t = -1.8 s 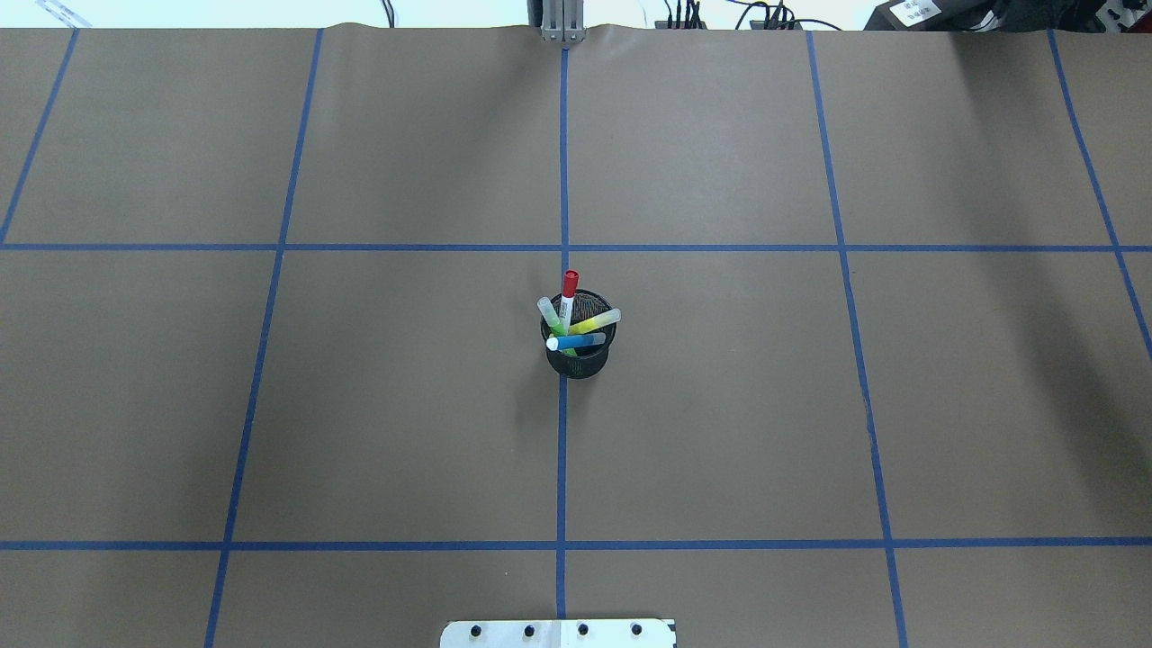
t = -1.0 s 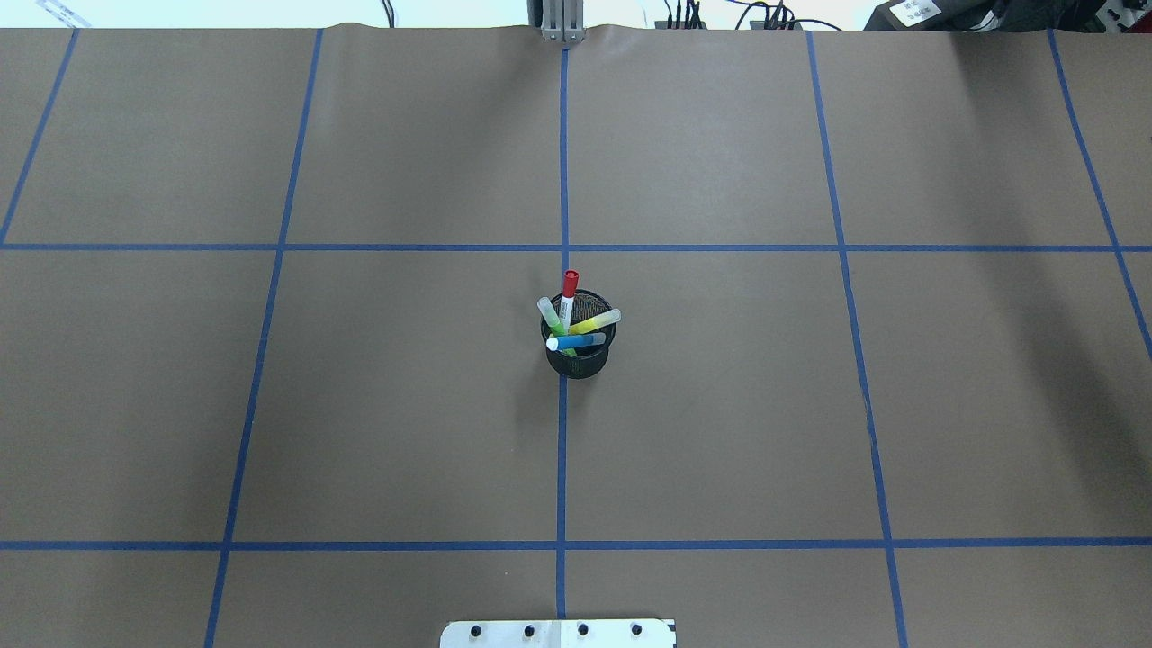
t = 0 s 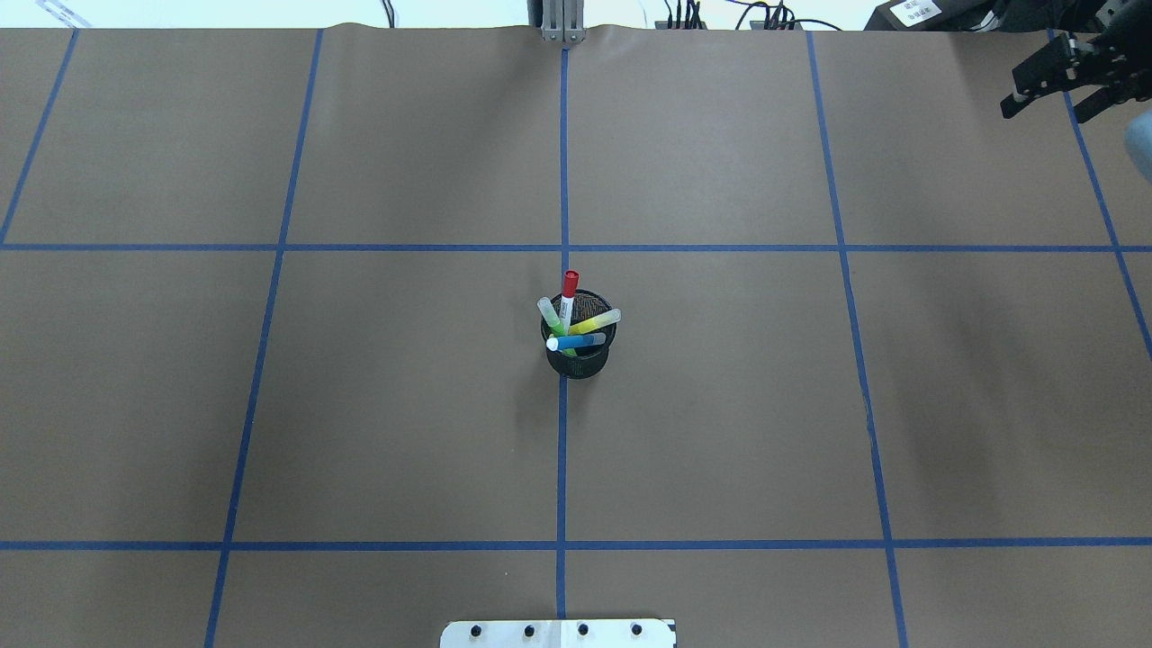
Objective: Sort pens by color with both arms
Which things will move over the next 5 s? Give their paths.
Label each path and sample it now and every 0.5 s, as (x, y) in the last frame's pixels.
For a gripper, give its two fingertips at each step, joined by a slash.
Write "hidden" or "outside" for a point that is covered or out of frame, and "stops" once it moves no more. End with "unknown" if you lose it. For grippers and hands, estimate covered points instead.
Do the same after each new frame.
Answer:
robot's right gripper: (1008, 114)/(1076, 118) (891, 106)/(962, 127) (782, 153)/(855, 177) (694, 198)/(775, 220) (609, 219)/(689, 251) (562, 232)/(633, 268) (541, 270)/(606, 308) (538, 301)/(593, 338) (550, 313)/(599, 349) (547, 324)/(594, 362) (548, 336)/(594, 373)

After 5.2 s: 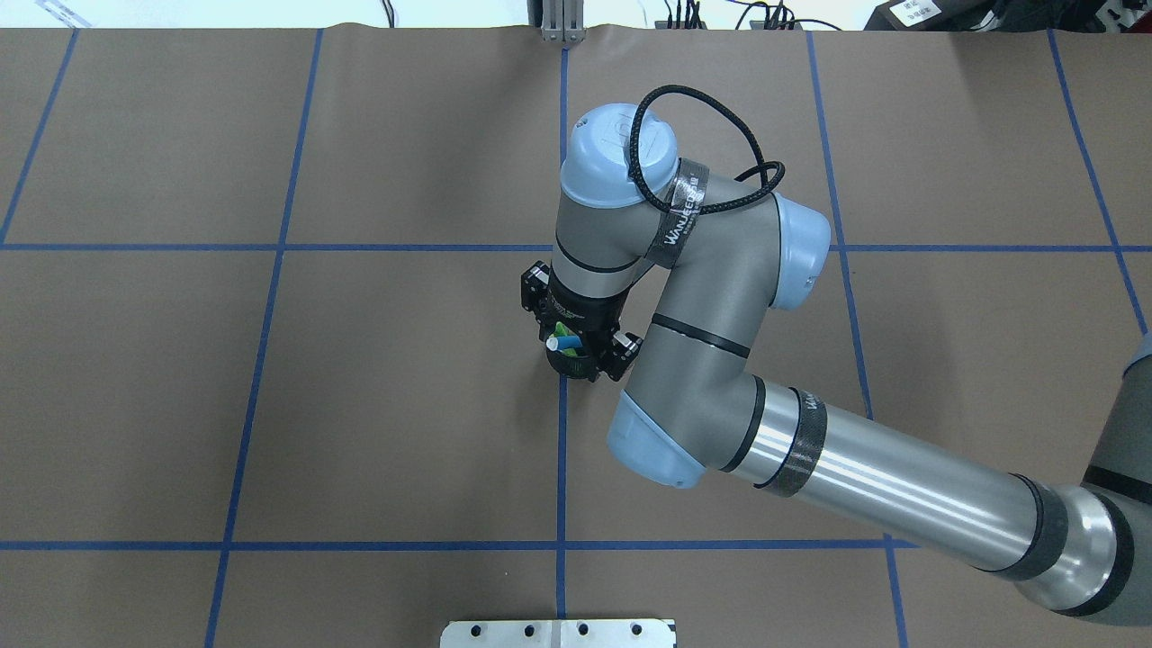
robot's right gripper: (549, 337)/(594, 374) (548, 335)/(593, 372) (546, 332)/(591, 368) (542, 331)/(586, 367) (534, 330)/(572, 364) (535, 332)/(571, 364) (535, 333)/(570, 363) stops

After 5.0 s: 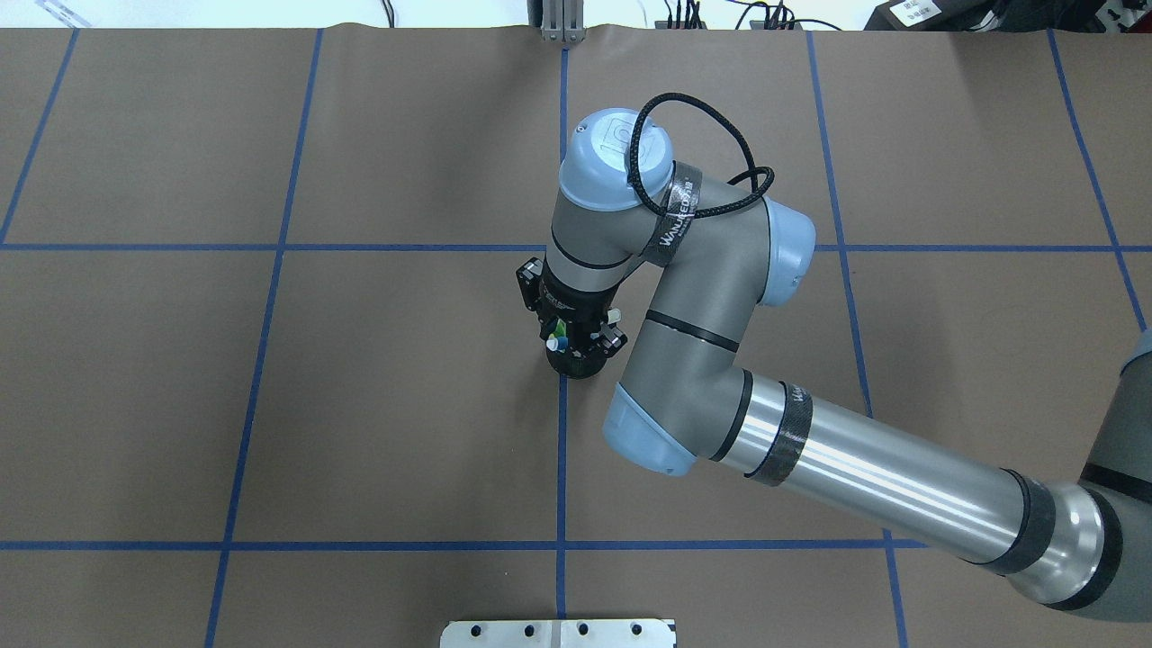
blue pen: (576, 342) (577, 344) (578, 346) (579, 346) (580, 346) (580, 347) (580, 346) (583, 337) (608, 283) (632, 237) (641, 192)
robot's right gripper: (548, 334)/(570, 353) (552, 337)/(571, 354) (561, 341)/(578, 356) (563, 343)/(579, 357) (565, 345)/(576, 354) (566, 348)/(577, 358) (569, 347)/(580, 358) (576, 336)/(588, 348) (592, 294)/(605, 305) (633, 222)/(648, 231) (643, 183)/(658, 188)

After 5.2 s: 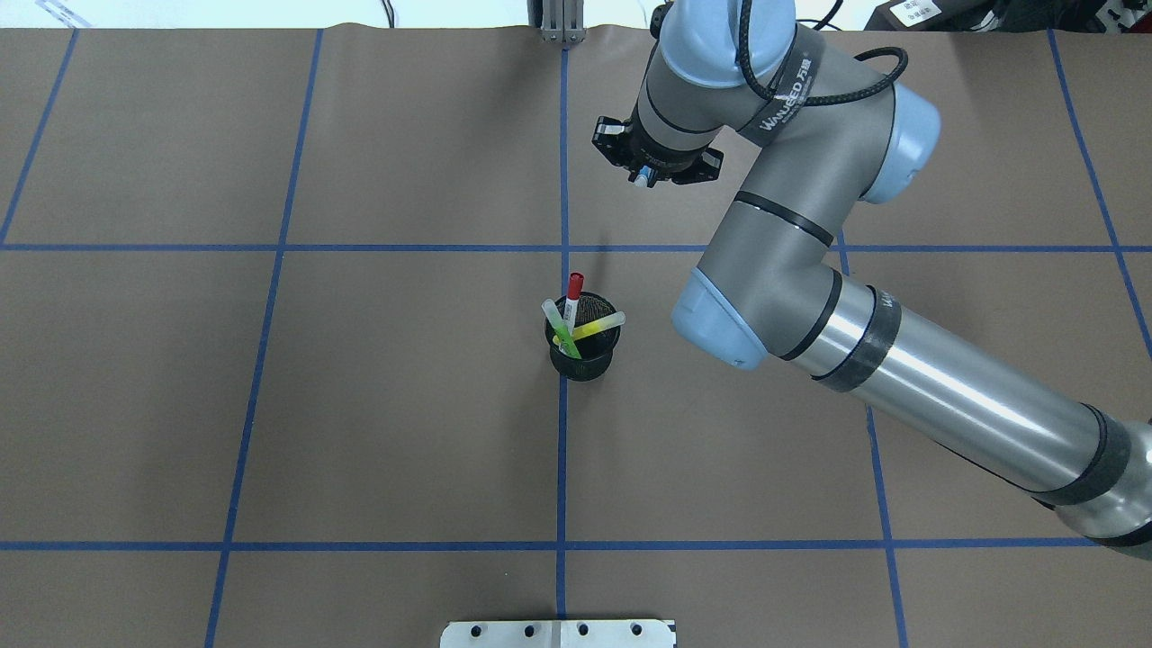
blue pen: (644, 176) hidden hidden hidden (635, 223) stops
robot's left gripper: outside outside/(45, 66) outside/(72, 65) outside/(78, 63) (14, 89)/(95, 50) (133, 89)/(213, 39) (290, 107)/(358, 50) (411, 136)/(472, 80) (473, 157)/(545, 127) (519, 184)/(593, 170) (521, 213)/(591, 209)
robot's right gripper: (636, 175)/(650, 180) (636, 185)/(649, 187) (640, 206)/(652, 208) (637, 216)/(653, 218) (627, 200)/(685, 205) (701, 167)/(766, 170) (779, 125)/(843, 130) (803, 116)/(867, 123) (806, 116)/(870, 122) stops

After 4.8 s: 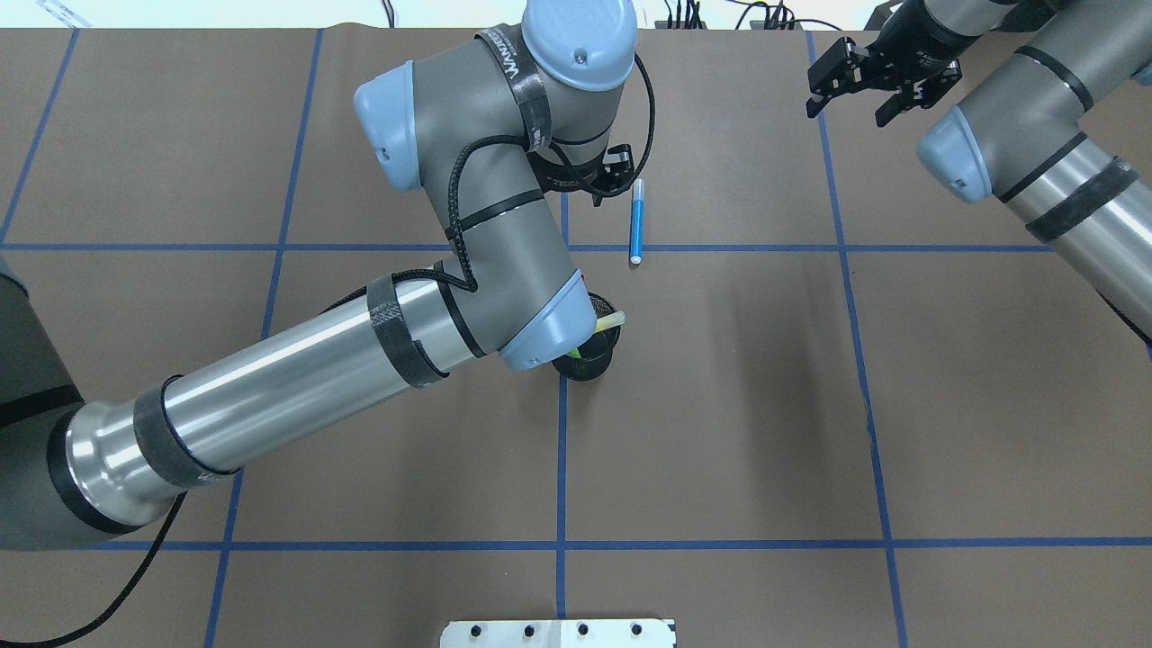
robot's left gripper: (521, 204)/(592, 197) (531, 231)/(598, 228) (539, 251)/(598, 250) (546, 269)/(594, 266) (557, 278)/(601, 273) (563, 286)/(601, 282) (562, 283)/(595, 279) (557, 277)/(589, 274) (554, 276)/(582, 273) (552, 273)/(576, 271) (548, 275)/(567, 274)

